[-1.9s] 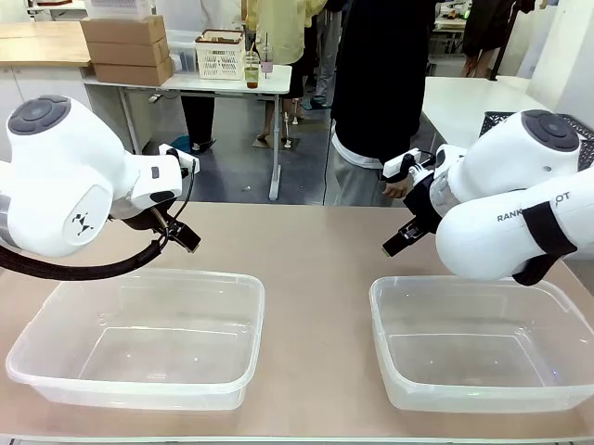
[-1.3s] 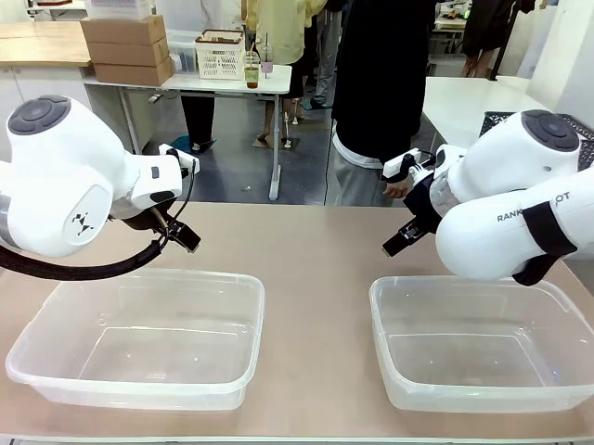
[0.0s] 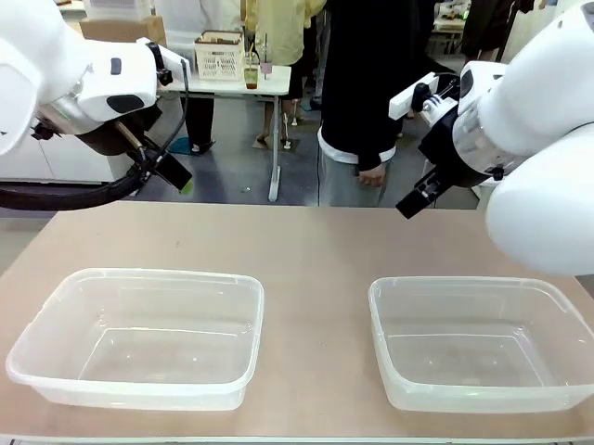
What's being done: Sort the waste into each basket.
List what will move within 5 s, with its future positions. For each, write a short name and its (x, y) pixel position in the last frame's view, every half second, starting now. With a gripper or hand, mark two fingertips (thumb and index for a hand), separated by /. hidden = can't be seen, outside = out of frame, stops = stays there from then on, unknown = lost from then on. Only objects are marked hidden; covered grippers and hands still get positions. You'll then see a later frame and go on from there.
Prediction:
dark gray perforated basket: hidden (515, 147) (481, 201) (486, 228) stops
crushed black Pepsi can: hidden hidden (457, 183) (457, 208) (457, 207) hidden hidden hidden hidden hidden hidden
crushed red can: hidden (543, 146) (507, 208) (508, 245) (508, 244) (527, 248) (523, 250) (519, 249) (516, 247) (509, 240) (502, 232)
crushed red can: hidden (489, 141) (456, 195) (459, 229) (459, 228) hidden (459, 228) hidden hidden hidden hidden
clear cylindrical plastic bottle: hidden (518, 136) (478, 193) (479, 223) (479, 222) hidden (479, 222) (480, 225) (482, 228) stops
hand on the left: (380, 180)/(368, 184) (324, 187)/(317, 195) (281, 195)/(279, 204) (299, 203)/(294, 211) (349, 197)/(341, 208) outside outside outside (506, 230)/(495, 241) (493, 226)/(482, 236) (477, 220)/(465, 231)
hand on the right: outside (492, 117)/(505, 113) (492, 163)/(507, 161) (507, 197)/(523, 193) (491, 172)/(515, 182) outside outside outside (540, 243)/(553, 251) outside outside
robot's left gripper: (188, 188)/(151, 160) (142, 119)/(122, 133) outside (30, 43)/(29, 97) (27, 58)/(19, 108) outside outside (24, 271)/outside (58, 278)/outside (66, 314)/(7, 311) (75, 314)/(25, 315)
robot's right gripper: (439, 178)/(402, 209) (529, 82)/(498, 65) outside outside (548, 71)/(547, 9) (350, 275)/(305, 256) (338, 296)/(290, 285) (291, 353)/(233, 348) (287, 350)/(229, 345) (287, 336)/(229, 327) (290, 345)/(239, 334)

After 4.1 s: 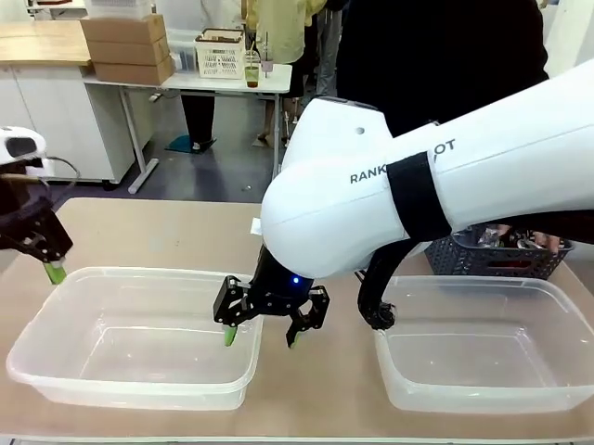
clear plastic bin: (144, 337) (144, 337) (144, 337) (145, 337) (151, 329) (161, 315) (171, 301) (231, 268) (295, 238) (313, 234) (315, 234)
crushed red can: (515, 247) (508, 238) (500, 230) (490, 226) (485, 228) (485, 232) (485, 237) (474, 234) (461, 225) (457, 221) (457, 219)
clear cylindrical plastic bottle: (483, 229) (483, 229) (483, 229) (494, 228) (503, 227) (505, 228) (507, 228) (504, 225) (502, 223) stops
crushed clear plastic bottle: hidden hidden (466, 237) (466, 237) hidden hidden hidden hidden (483, 235) stops
hand on the left: (506, 230)/(495, 241) (490, 225)/(478, 235) (473, 219)/(462, 229) (463, 210)/(453, 222) (467, 207)/(459, 220) (478, 209)/(470, 223) (489, 211)/(482, 226) (483, 206)/(474, 224) (474, 212)/(468, 226) (473, 216)/(469, 230) (472, 213)/(461, 220)
robot's left gripper: (58, 279)/outside (69, 317)/(10, 314) (75, 312)/(24, 313) (66, 318)/(42, 318) (66, 316)/(62, 316) (74, 291)/(69, 291) (91, 260)/(86, 260) (122, 255)/(117, 256) (204, 228)/(200, 229) (214, 218)/(210, 219) (214, 221)/(210, 222)
robot's right gripper: (288, 348)/(230, 343) (286, 335)/(229, 324) (287, 348)/(241, 339) (272, 347)/(253, 344) (263, 345)/(257, 344) (285, 321)/(279, 320) (312, 303)/(305, 302) (345, 278)/(338, 278) (415, 228)/(409, 228) (414, 239)/(409, 239) (418, 236)/(412, 236)

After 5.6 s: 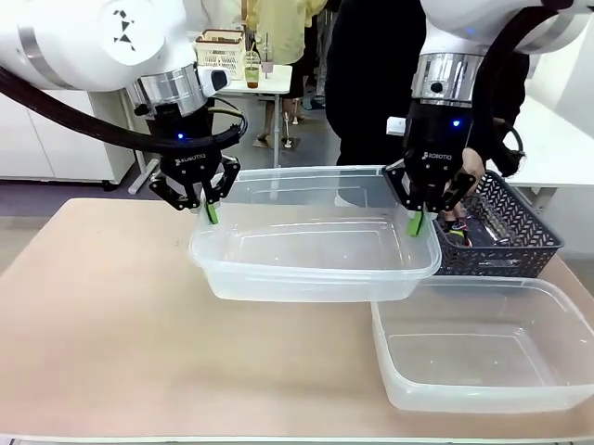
clear plastic bin: (316, 234) (316, 234) (316, 234) (316, 234) (316, 234) (316, 234) (316, 234) (316, 234) (316, 234) (316, 234) (306, 222)
crushed black Pepsi can: (456, 231) (369, 203) (299, 193) (299, 250) (290, 274) (288, 275) (280, 277) (274, 277) (270, 277) (266, 277) (257, 265)
crushed red can: (448, 220) (450, 221) (450, 221) (441, 203) (396, 146) (312, 131) (319, 219) (320, 254) (319, 254) (318, 254) (308, 243)
crushed red can: hidden hidden (457, 243) (457, 243) (457, 243) (450, 229) (408, 157) (375, 152) (348, 192) (321, 232) (308, 227)
hand on the left: (461, 216)/(450, 225) (386, 187)/(368, 194) (330, 157)/(305, 164) (363, 133)/(335, 149) (388, 136)/(378, 154) (335, 106)/(321, 124) (379, 118)/(379, 141) (375, 126)/(379, 152) (341, 131)/(340, 157) (306, 136)/(300, 163) (262, 138)/(271, 169)
hand on the right: (467, 189)/(477, 187) (459, 203)/(471, 207) (451, 213)/(465, 223) (449, 212)/(458, 224) outside (444, 228)/(455, 244) outside outside outside (467, 135)/(463, 156) (412, 132)/(403, 170)

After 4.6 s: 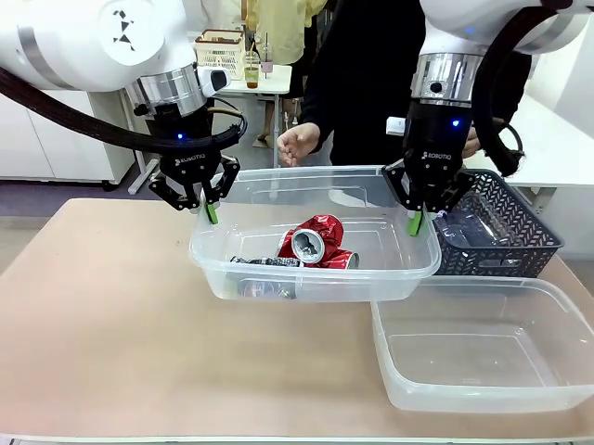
clear plastic bin: (316, 234) (304, 220) (296, 207) (294, 201) (295, 201) (294, 200) (295, 202) (294, 204) (291, 206) (287, 208) (271, 202)
crushed black Pepsi can: (265, 277) (254, 262) (247, 244) (248, 233) (250, 232) (250, 232) (253, 232) (253, 233) (250, 236) (247, 238) (230, 229)
crushed red can: (317, 254) (306, 240) (298, 227) (298, 220) (299, 219) (298, 219) (299, 219) (299, 220) (296, 223) (292, 225) (274, 219)
crushed red can: (316, 240) (306, 223) (300, 208) (299, 202) (300, 202) (299, 202) (301, 204) (300, 205) (296, 207) (292, 210) (278, 203)
hand on the left: (299, 137)/(292, 164) (253, 138)/(266, 170) (223, 143)/(251, 182) (219, 149)/(251, 195) (219, 149)/(251, 195) (221, 148)/(251, 195) (231, 154)/(253, 194) (234, 156)/(253, 195) (229, 159)/(251, 196) (223, 162)/(249, 197) (212, 153)/(235, 194)
hand on the right: (467, 135)/(463, 156) (398, 131)/(388, 174) (351, 136)/(335, 188) (343, 146)/(323, 193) (343, 146)/(323, 192) (343, 147)/(324, 190) (343, 154)/(324, 192) (341, 156)/(322, 193) (338, 159)/(320, 195) (335, 162)/(317, 197) (328, 155)/(307, 192)
robot's left gripper: (214, 221)/(210, 221) (213, 221)/(209, 222) (208, 191)/(205, 192) (215, 189)/(212, 190) (215, 189)/(211, 189) (223, 183)/(203, 188) (240, 176)/(205, 185) (245, 174)/(200, 185) (245, 175)/(200, 185) (287, 154)/(238, 170) (318, 198)/(256, 207)
robot's right gripper: (418, 236)/(412, 236) (413, 234)/(407, 233) (382, 203)/(377, 202) (382, 203)/(378, 202) (381, 201)/(377, 200) (390, 195)/(370, 191) (396, 183)/(363, 176) (403, 191)/(362, 185) (402, 190)/(361, 185) (428, 190)/(384, 184) (571, 233)/(512, 228)

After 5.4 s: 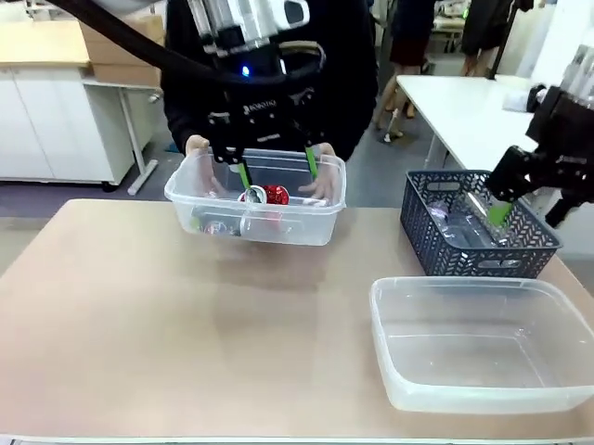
clear plastic bin: (258, 197) (154, 204) (119, 220) (115, 223) stops
crushed black Pepsi can: (217, 222) (150, 197) (128, 202) stops
crushed red can: (260, 213) (149, 219) (114, 233) stops
crushed red can: (266, 197) (157, 207) (121, 223) (117, 227) stops
clear cylindrical plastic bottle: (489, 220) (489, 220) (489, 220) (489, 220) (489, 220) (486, 219) (481, 217) (476, 215) (474, 227) (477, 226) (490, 229)
clear bottle with purple label: (445, 222) (445, 222) (445, 222) (445, 222) (445, 222) (445, 222) (445, 222) (445, 222) (445, 221) (447, 220) (453, 238)
hand on the left: (204, 146)/(224, 192) (150, 156)/(163, 173) (129, 171)/(144, 180) outside (249, 197)/(237, 202) (291, 197)/(279, 205) (361, 196)/(349, 209) (431, 196)/(418, 213) (453, 204)/(438, 212) (463, 203)/(446, 210) (461, 224)/(452, 233)
hand on the right: (322, 149)/(299, 189) (267, 167)/(272, 186) outside outside (417, 134)/(424, 147) (428, 146)/(439, 161) (446, 166)/(463, 183) (464, 185)/(487, 204) (471, 208)/(486, 220) (467, 209)/(491, 217) (460, 200)/(493, 221)
robot's left gripper: (314, 173)/(254, 186) (354, 246)/(296, 260) (405, 295)/(351, 308) (403, 313)/(350, 323) (402, 322)/(350, 329) (408, 325)/(356, 330) (406, 324)/(355, 330) (408, 324)/(356, 330) stops
robot's right gripper: (552, 228)/(495, 223) outside/(562, 269) outside outside/(591, 294) outside/(584, 312) outside/(570, 320) outside/(568, 324) outside/(588, 310) outside outside/(561, 331) (579, 358)/(536, 351)

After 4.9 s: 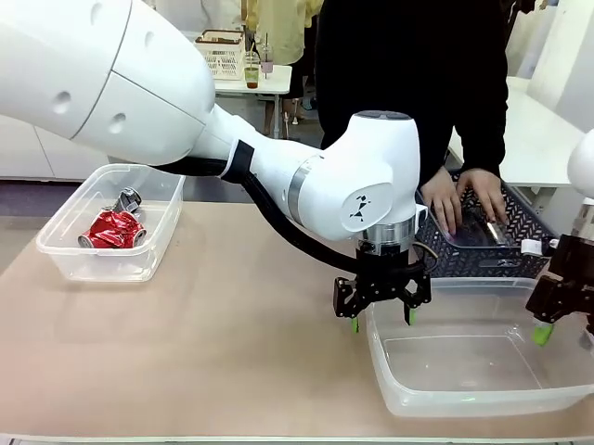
clear plastic bin: (479, 347) (484, 344) (488, 341) (418, 304) (347, 266) (312, 248) (318, 252) stops
clear cylindrical plastic bottle: (490, 229) (490, 229) (490, 229) (488, 229) (487, 229) (484, 226) (484, 221) (494, 204) (365, 127) (326, 158) (319, 218)
crushed clear plastic bottle: (470, 231) (470, 231) (470, 231) (470, 231) (470, 231) (470, 231) (470, 231) (470, 231) (470, 229) (442, 182) (407, 124)
clear bottle with purple label: (453, 237) (455, 239) (458, 241) (462, 244) (467, 247) (469, 248) (469, 248) (469, 248) (476, 247) (479, 249) (480, 253)
hand on the left: (460, 224)/(453, 234) (463, 224)/(451, 233) (465, 223)/(448, 232) outside outside outside outside (483, 185)/(471, 199) (370, 108)/(347, 123) (367, 91)/(347, 108) (399, 96)/(386, 112)
hand on the right: (459, 199)/(493, 222) (463, 202)/(495, 221) (466, 204)/(497, 220) outside outside (480, 200)/(493, 210) (478, 203)/(497, 216) (481, 190)/(496, 201) (475, 202)/(487, 214) (450, 169)/(454, 182) (420, 122)/(415, 137)
robot's left gripper: (408, 325)/(358, 331) (398, 331)/(366, 335) (384, 331)/(377, 332) (368, 312)/(364, 312) (262, 254)/(258, 254) (197, 231)/(194, 232) (225, 237)/(222, 238) (215, 240)/(212, 240) stops
robot's right gripper: (587, 355)/(539, 347) (573, 345)/(541, 340) (576, 335)/(568, 334) outside/(589, 331) (500, 297)/(494, 297) (406, 251)/(401, 249) (422, 254)/(417, 252) (416, 256)/(411, 255) stops

